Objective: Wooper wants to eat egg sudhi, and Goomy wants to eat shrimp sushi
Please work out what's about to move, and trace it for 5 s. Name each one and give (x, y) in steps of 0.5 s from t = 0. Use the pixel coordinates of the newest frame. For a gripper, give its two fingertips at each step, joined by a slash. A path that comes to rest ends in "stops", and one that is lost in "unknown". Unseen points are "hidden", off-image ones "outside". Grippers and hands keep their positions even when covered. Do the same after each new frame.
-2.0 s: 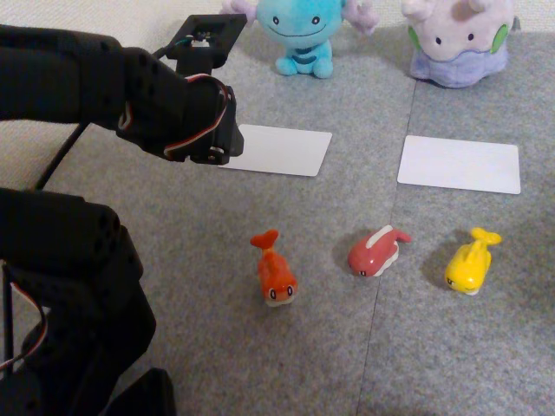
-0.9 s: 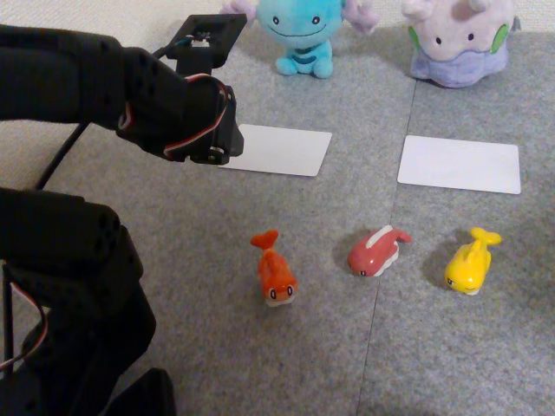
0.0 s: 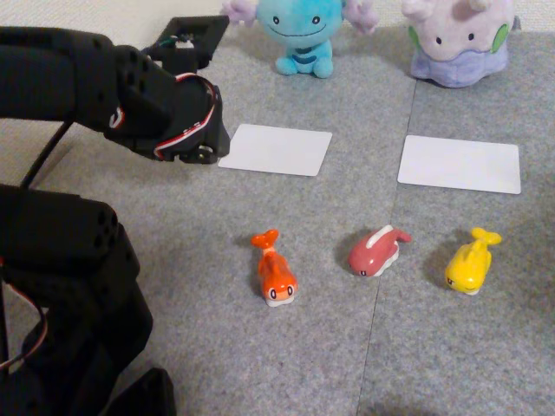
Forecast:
yellow fish sushi toy: (471, 262) (471, 262) (471, 262) (471, 262) hidden (450, 211) (450, 211) (450, 211) (450, 211) (392, 182) (282, 109)
gripper: (211, 157)/(211, 157) (238, 149)/(266, 151) (355, 119)/(396, 115) (412, 263)/(452, 269) (434, 292)/(474, 301) (429, 281)/(429, 281) (424, 195)/(462, 190) (426, 230)/(463, 222) (434, 237)/(453, 233) (406, 229)/(408, 228) (270, 118)/(271, 118)

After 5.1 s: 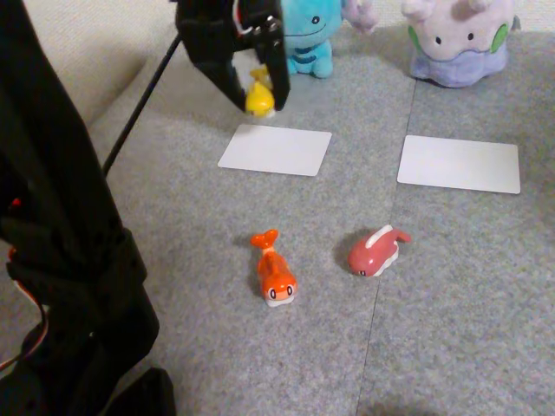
yellow fish sushi toy: (260, 94) (283, 145) (284, 145) (284, 145) (284, 145) hidden hidden hidden (284, 145) stops
orange fish sushi toy: (275, 270) (275, 270) (275, 270) (275, 270) (275, 270) (277, 270) (286, 266) (336, 215) (408, 134) (449, 134) (451, 150)
gripper: (256, 118)/(258, 117) (274, 156)/(299, 154) (237, 112)/(286, 105) (219, 196)/(276, 181) (230, 301)/(279, 285) (263, 296)/(284, 289) (270, 307)/(274, 306) (340, 185)/(343, 184) (402, 157)/(406, 156) (453, 150)/(456, 150) (447, 171)/(474, 166)

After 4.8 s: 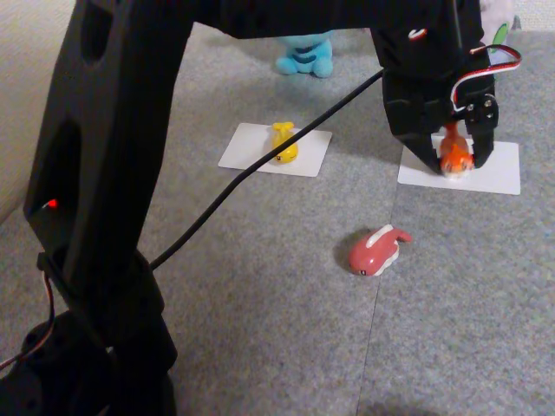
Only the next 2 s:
orange fish sushi toy: (455, 151) (445, 148) stops
gripper: (447, 172)/(458, 170) (413, 174)/(443, 170) (365, 84)/(397, 76) outside (141, 26)/(171, 22)

